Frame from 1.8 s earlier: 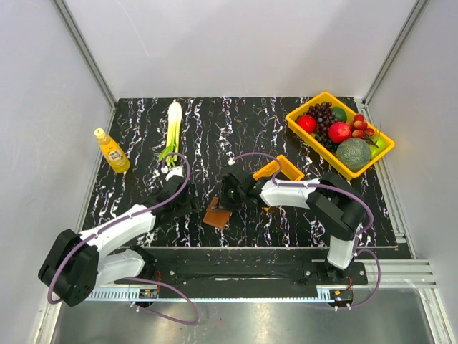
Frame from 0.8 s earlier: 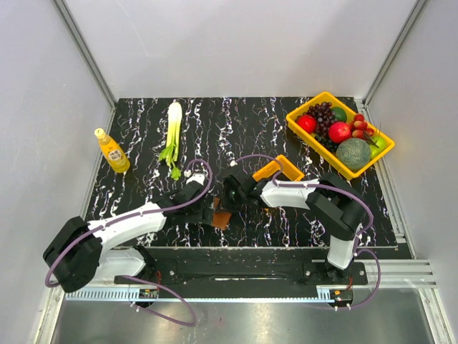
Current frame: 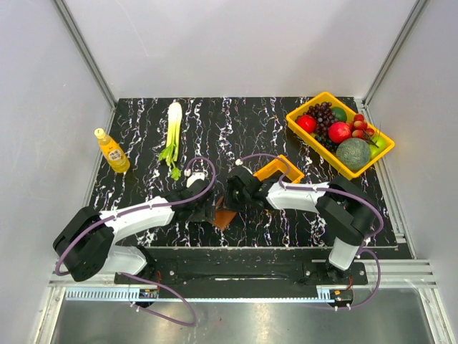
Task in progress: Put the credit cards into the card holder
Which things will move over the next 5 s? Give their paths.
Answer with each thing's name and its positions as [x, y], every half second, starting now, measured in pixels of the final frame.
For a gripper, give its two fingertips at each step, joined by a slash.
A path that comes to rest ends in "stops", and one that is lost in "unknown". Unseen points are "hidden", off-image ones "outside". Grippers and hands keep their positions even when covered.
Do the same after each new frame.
left gripper: [213, 221]/[215, 208] [213, 221]/[215, 208] [213, 221]/[215, 208] [213, 220]/[216, 207] [213, 220]/[216, 207] [213, 220]/[216, 207] [212, 220]/[215, 207] [211, 214]/[215, 203] [213, 209]/[219, 200] stops

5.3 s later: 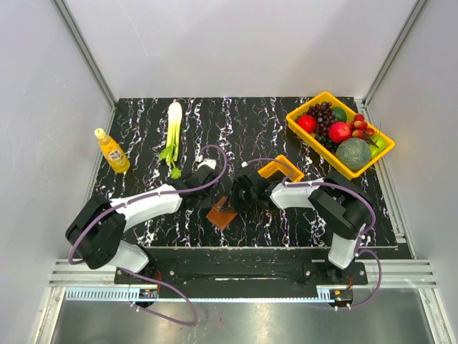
left gripper: [209, 208]/[215, 200] [211, 203]/[216, 197] [212, 203]/[217, 198] [213, 204]/[218, 199] [214, 208]/[219, 203] [215, 208]/[219, 202] [216, 213]/[220, 206] [217, 211]/[221, 205] [217, 213]/[222, 206] [220, 214]/[224, 207] [223, 216]/[228, 208]
right gripper: [220, 208]/[223, 211] [220, 208]/[223, 211] [220, 208]/[223, 211] [220, 208]/[223, 211] [220, 208]/[224, 211] [220, 208]/[224, 211] [221, 208]/[224, 211] [221, 208]/[225, 211] [222, 207]/[227, 209] [224, 205]/[230, 208] [227, 203]/[235, 206]

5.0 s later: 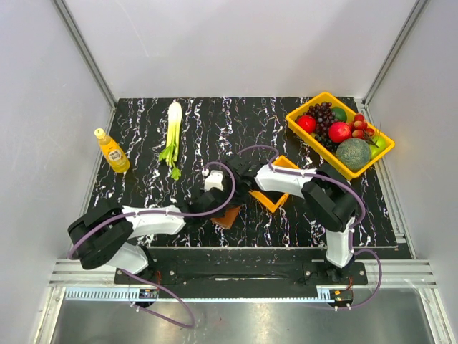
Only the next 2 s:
brown leather card holder: [226, 214] [228, 214] [230, 216] [241, 216] [248, 216]
left gripper: [223, 216]/[228, 208] [223, 218]/[227, 209] [219, 222]/[223, 213] [214, 226]/[217, 215] [210, 228]/[213, 217]
right gripper: [227, 203]/[235, 206] [228, 204]/[236, 206] [226, 209]/[235, 211] [234, 211]/[244, 212] [240, 211]/[250, 212]

